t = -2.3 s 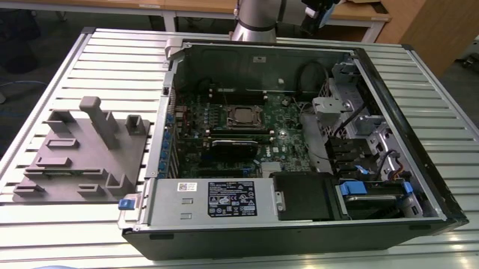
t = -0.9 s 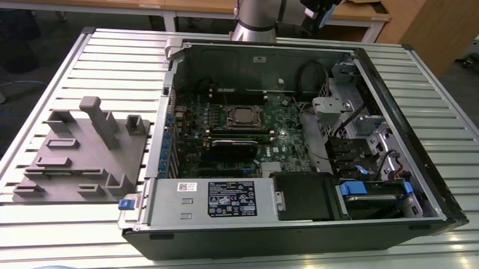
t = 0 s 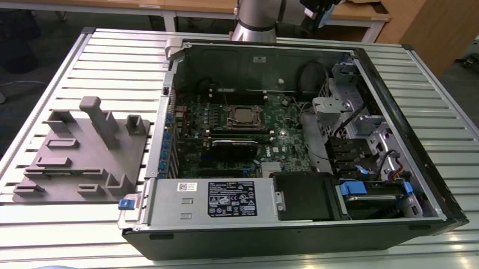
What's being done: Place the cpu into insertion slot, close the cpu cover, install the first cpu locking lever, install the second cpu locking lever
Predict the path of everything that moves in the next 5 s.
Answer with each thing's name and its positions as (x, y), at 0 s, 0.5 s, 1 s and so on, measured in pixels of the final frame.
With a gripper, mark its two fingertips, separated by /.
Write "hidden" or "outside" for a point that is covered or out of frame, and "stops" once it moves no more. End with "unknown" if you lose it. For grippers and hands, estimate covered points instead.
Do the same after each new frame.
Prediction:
gripper: (307, 32)/(307, 32) (307, 32)/(307, 32) (307, 31)/(307, 32) (306, 33)/(306, 33) (306, 33)/(306, 33) (306, 34)/(306, 34) (306, 34)/(306, 34) (306, 34)/(306, 34) (306, 38)/(306, 38) (306, 41)/(305, 41) (305, 44)/(305, 44)

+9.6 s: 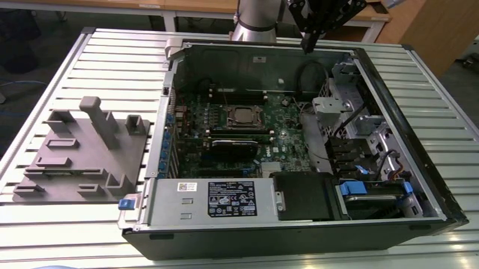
gripper: (305, 51)/(305, 51) (305, 51)/(305, 51) (305, 51)/(305, 51) (306, 51)/(306, 51) (306, 52)/(306, 52) (305, 53)/(305, 53) (304, 54)/(304, 54) (298, 55)/(298, 55) (292, 56)/(291, 56) (289, 58)/(289, 58) (282, 59)/(282, 59)

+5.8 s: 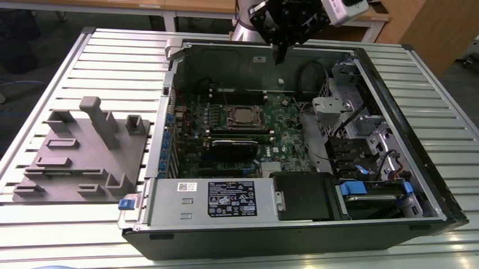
gripper: (277, 61)/(277, 61) (277, 62)/(277, 62) (277, 62)/(277, 62) (277, 63)/(277, 63) (276, 65)/(276, 65) (276, 66)/(276, 66) (275, 68)/(275, 68) (273, 70)/(273, 70) (271, 73)/(271, 73) (268, 77)/(268, 77) (268, 77)/(268, 77)

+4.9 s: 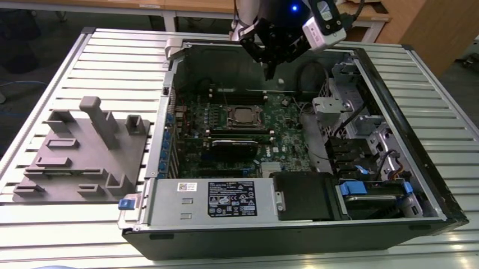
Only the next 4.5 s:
gripper: (268, 77)/(268, 77) (267, 80)/(267, 80) (267, 83)/(267, 83) (266, 84)/(266, 84) (265, 88)/(265, 88) (265, 89)/(265, 89) (264, 92)/(264, 92) (261, 95)/(261, 95) (255, 95)/(255, 95) (252, 92)/(252, 92)

